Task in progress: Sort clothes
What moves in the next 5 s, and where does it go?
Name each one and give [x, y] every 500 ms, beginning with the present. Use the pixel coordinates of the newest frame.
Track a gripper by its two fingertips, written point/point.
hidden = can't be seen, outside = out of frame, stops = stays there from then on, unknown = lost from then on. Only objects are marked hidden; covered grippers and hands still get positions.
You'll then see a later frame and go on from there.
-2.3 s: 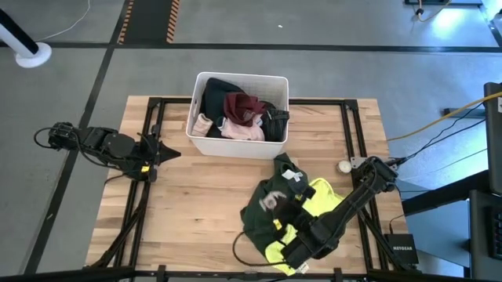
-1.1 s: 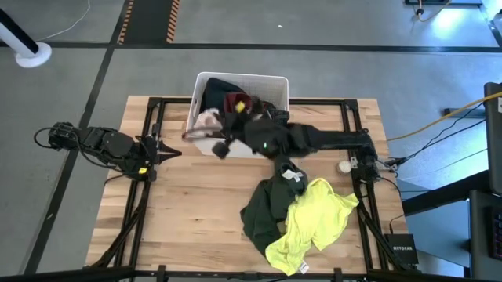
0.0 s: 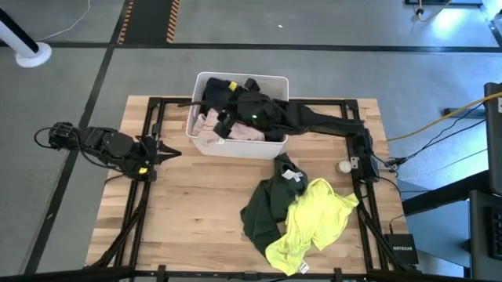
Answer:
robot's right gripper: [212, 106]/[220, 94] [236, 164]/[242, 149] [262, 211]/[267, 197] [260, 207]/[266, 194] [262, 192]/[267, 179] [293, 184]/[302, 175] [287, 183]/[296, 174] [283, 186]/[299, 171] [282, 196]/[296, 180] [280, 194]/[294, 179] [273, 199]/[283, 186]

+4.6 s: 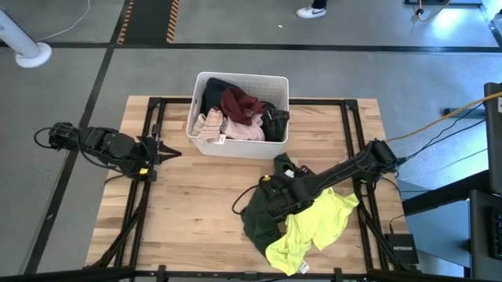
dark green garment: [273, 203] [273, 203] [271, 204] [268, 204] [259, 201] [251, 200] [238, 186] [225, 162] [223, 114] [229, 87] [232, 101]
neon yellow shirt: [311, 225] [311, 225] [310, 226] [309, 226] [302, 225] [296, 224] [286, 222] [277, 220] stops
robot's right gripper: [280, 194]/[294, 179] [270, 202]/[280, 188] [257, 211]/[267, 198] [259, 206]/[270, 196] [253, 198]/[253, 197] [244, 198]/[244, 197] [237, 186]/[238, 185] [227, 157]/[228, 156] [232, 91]/[233, 90] [235, 75]/[237, 74] [234, 106]/[235, 105]

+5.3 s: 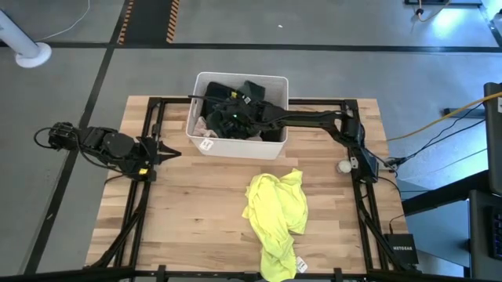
neon yellow shirt: [277, 219] [277, 219] [277, 219] [277, 219] [277, 219] [277, 219] [275, 218] [273, 216] [270, 214] [261, 211] [246, 189]
robot's right gripper: [231, 118]/[232, 118] [223, 115]/[229, 112] [226, 108]/[237, 101] [234, 160]/[241, 147] [258, 203]/[267, 190] [275, 224]/[284, 213] [267, 212]/[277, 202] [268, 208]/[277, 200] [270, 202]/[271, 201] [259, 203]/[260, 202] [240, 191]/[241, 189]

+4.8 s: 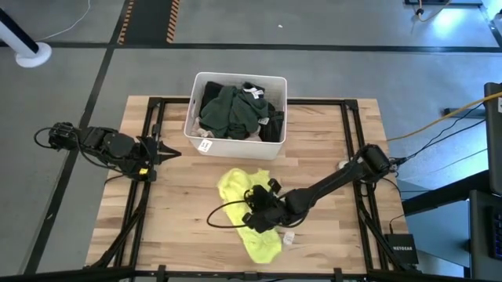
neon yellow shirt: [253, 210] [237, 157] [228, 114] [244, 111] [255, 110] stops
robot's left gripper: [180, 155]/[180, 155] [180, 155]/[180, 155] [180, 155]/[180, 155] [180, 155]/[180, 155] [177, 151]/[177, 151] [176, 151]/[176, 151] [175, 150]/[175, 150] [161, 149]/[161, 149] [163, 150]/[163, 150] [163, 147]/[163, 147] [174, 172]/[174, 172]
robot's right gripper: [248, 198]/[249, 197] [230, 172]/[231, 171] [234, 102]/[236, 100] [250, 82]/[251, 81] [251, 119]/[253, 118] [246, 120]/[254, 114] [250, 128]/[258, 118] [251, 154]/[251, 152] [270, 155]/[270, 153] [278, 160]/[278, 158] [293, 166]/[292, 164]

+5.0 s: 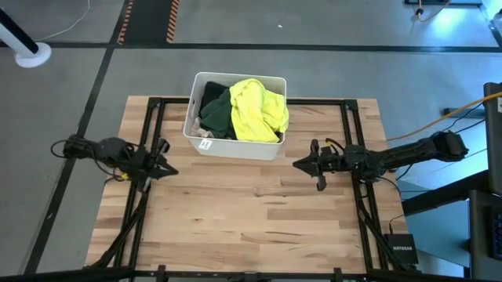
robot's left gripper: [174, 172]/[174, 172] [190, 162]/[190, 162] [192, 159]/[192, 159] [193, 159]/[193, 159] [193, 159]/[193, 159] [193, 159]/[193, 159] [188, 140]/[188, 140] stops
robot's right gripper: [293, 166]/[292, 164] [296, 164]/[295, 162] [298, 165]/[298, 163] [304, 151]/[304, 149] [310, 149]/[311, 147] stops

